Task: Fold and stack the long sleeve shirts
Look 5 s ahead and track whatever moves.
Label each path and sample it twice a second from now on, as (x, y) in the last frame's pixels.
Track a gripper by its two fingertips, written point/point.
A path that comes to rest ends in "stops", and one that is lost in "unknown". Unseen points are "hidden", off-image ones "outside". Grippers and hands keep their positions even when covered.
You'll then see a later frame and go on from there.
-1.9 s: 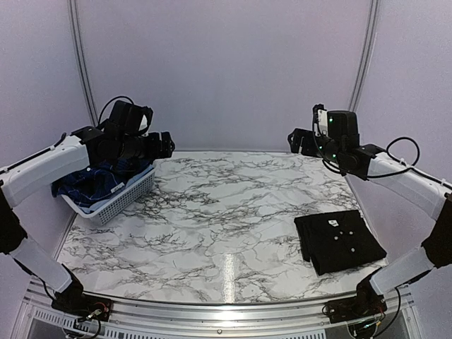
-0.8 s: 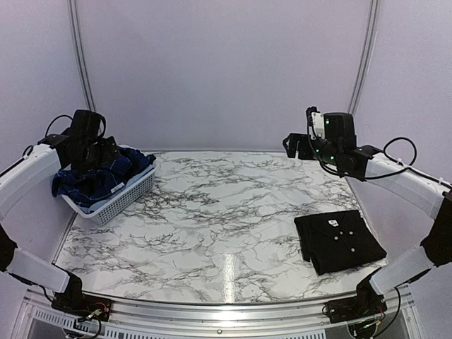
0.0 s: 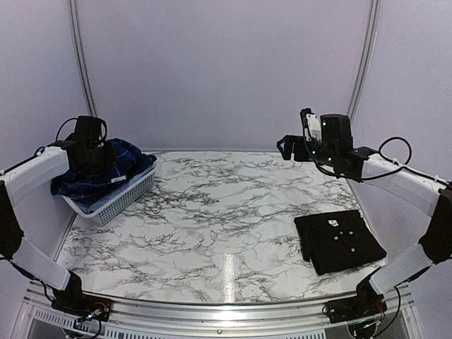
blue plaid long sleeve shirt: (102, 172) (147, 130) (183, 157) (218, 191) (229, 201) (229, 201) (227, 200) (218, 197) (204, 198) (203, 196) (199, 188)
robot's left gripper: (112, 158)/(112, 158) (142, 91)/(142, 91) (215, 82)/(215, 82) (180, 182)/(189, 182) (159, 184)/(180, 181) (167, 180)/(189, 179) (178, 186)/(200, 187) (195, 192)/(218, 197) (211, 186)/(233, 193) (217, 186)/(229, 188) (188, 172)/(188, 172)
robot's right gripper: (277, 144)/(301, 145) (276, 139)/(300, 140) (280, 136)/(305, 136) (278, 145)/(303, 144) (266, 184)/(288, 178) (269, 220)/(287, 215) (278, 230)/(284, 228) (245, 178)/(245, 178) (219, 169)/(219, 169) (215, 166)/(215, 166) (214, 165)/(223, 164)

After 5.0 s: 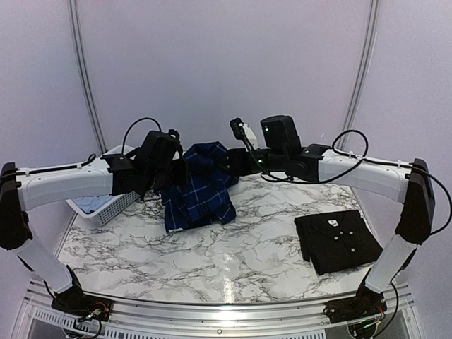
blue plaid long sleeve shirt: (199, 188) (187, 177) (185, 176) (189, 177) (205, 186) (225, 202) (230, 211) (233, 218) (234, 216) (235, 211) (235, 198)
robot's left gripper: (183, 170)/(183, 170) (146, 144)/(146, 144) (142, 141)/(142, 141) (141, 140)/(141, 140) (142, 126)/(142, 126) (176, 119)/(176, 119) (178, 136)/(200, 134) (188, 169)/(213, 169) (201, 199)/(226, 196) (215, 203)/(217, 202) (168, 200)/(168, 200)
robot's right gripper: (214, 164)/(225, 163) (231, 179)/(242, 178) (223, 203)/(236, 201) (226, 211)/(226, 211) (266, 225)/(266, 225) (284, 234)/(285, 234) (277, 219)/(294, 217) (282, 197)/(296, 200) (276, 205)/(287, 209) (277, 208)/(277, 208) (280, 164)/(280, 164)

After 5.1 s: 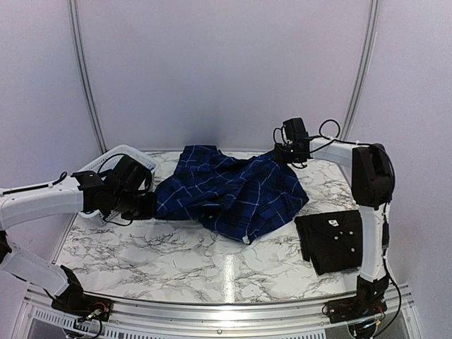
blue plaid long sleeve shirt: (234, 192) (226, 197) (222, 199) (222, 199) (222, 199) (219, 200) (218, 203) (218, 203) (218, 203) (218, 203) (222, 203)
robot's left gripper: (155, 211)/(155, 211) (122, 230)/(138, 229) (147, 193)/(170, 192) (206, 183)/(227, 184) (228, 200)/(228, 200) (218, 242)/(225, 245) (209, 232)/(225, 241) (205, 215)/(225, 223) (200, 220)/(219, 226) (208, 225)/(211, 226) (212, 229)/(212, 229)
robot's right gripper: (280, 157)/(280, 157) (271, 152)/(280, 152) (262, 159)/(277, 156) (271, 188)/(286, 186) (272, 190)/(287, 188) (271, 193)/(286, 190) (270, 197)/(285, 194) (262, 207)/(278, 204) (262, 208)/(268, 207) (266, 201)/(266, 201) (290, 173)/(290, 173)

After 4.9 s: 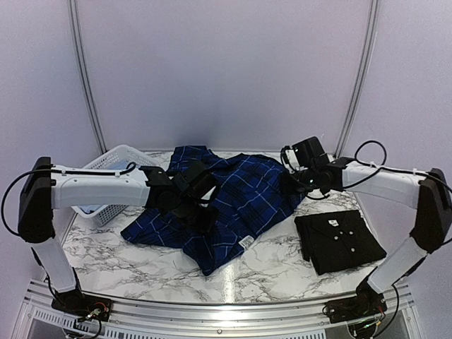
blue plaid long sleeve shirt: (219, 203) (233, 204) (232, 210) (233, 210) (234, 209) (237, 212) (235, 219) (230, 225) (226, 229) (223, 231) (213, 217)
robot's left gripper: (212, 227)/(212, 227) (216, 271)/(216, 271) (209, 297)/(229, 305) (223, 292)/(243, 299) (218, 253)/(229, 253) (246, 293)/(254, 295) (246, 298)/(267, 307) (234, 298)/(251, 305) (208, 250)/(225, 250) (184, 242)/(199, 241) (170, 219)/(185, 216)
robot's right gripper: (281, 185)/(281, 185) (348, 137)/(348, 137) (390, 142)/(390, 142) (394, 106)/(394, 106) (392, 99)/(392, 99) (392, 94)/(392, 94) (334, 128)/(334, 128) (317, 160)/(317, 160) (303, 188)/(303, 188) (282, 216)/(282, 216) (257, 198)/(257, 198)

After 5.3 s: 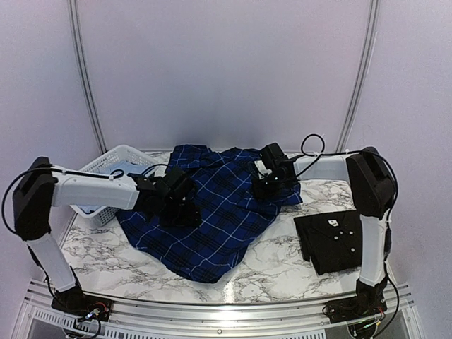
robot's left gripper: (180, 222)/(201, 222) (197, 278)/(224, 282) (206, 288)/(223, 289) (200, 258)/(211, 257) (209, 258)/(215, 258) (206, 261)/(215, 261) (201, 263)/(212, 263) (214, 259)/(216, 259) (225, 275)/(226, 275) (224, 291)/(233, 294) (220, 259)/(228, 260)
robot's right gripper: (256, 194)/(256, 194) (259, 195)/(259, 195) (261, 196)/(261, 196) (260, 196)/(260, 196) (261, 195)/(261, 195) (262, 195)/(262, 195) (261, 196)/(261, 196) (262, 196)/(262, 196) (263, 197)/(263, 197) (263, 196)/(263, 196) (271, 181)/(271, 181)

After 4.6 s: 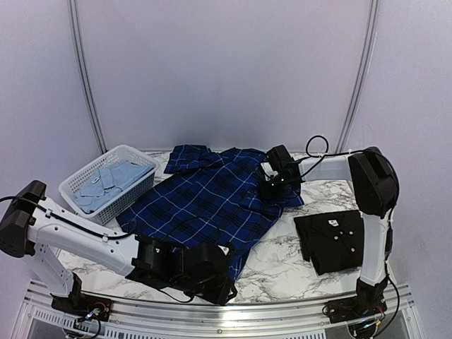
blue plaid long sleeve shirt: (208, 210) (211, 210) (222, 207) (218, 212) (214, 217) (211, 222) (211, 221) (211, 220) (210, 218) stops
robot's left gripper: (223, 290)/(236, 294) (221, 259)/(229, 259) (243, 286)/(250, 288) (242, 292)/(258, 297) (228, 240)/(250, 244) (192, 180)/(219, 186) (209, 181)/(224, 189) (209, 177)/(209, 177) (193, 145)/(193, 145) (190, 148)/(190, 148) (187, 155)/(187, 155)
robot's right gripper: (263, 196)/(263, 196) (277, 162)/(277, 162) (339, 111)/(339, 111) (356, 81)/(356, 81) (288, 111)/(288, 111) (232, 170)/(232, 170) (226, 178)/(226, 178) (228, 174)/(243, 162) (266, 161)/(285, 159) (299, 180)/(311, 188) (300, 174)/(304, 185)

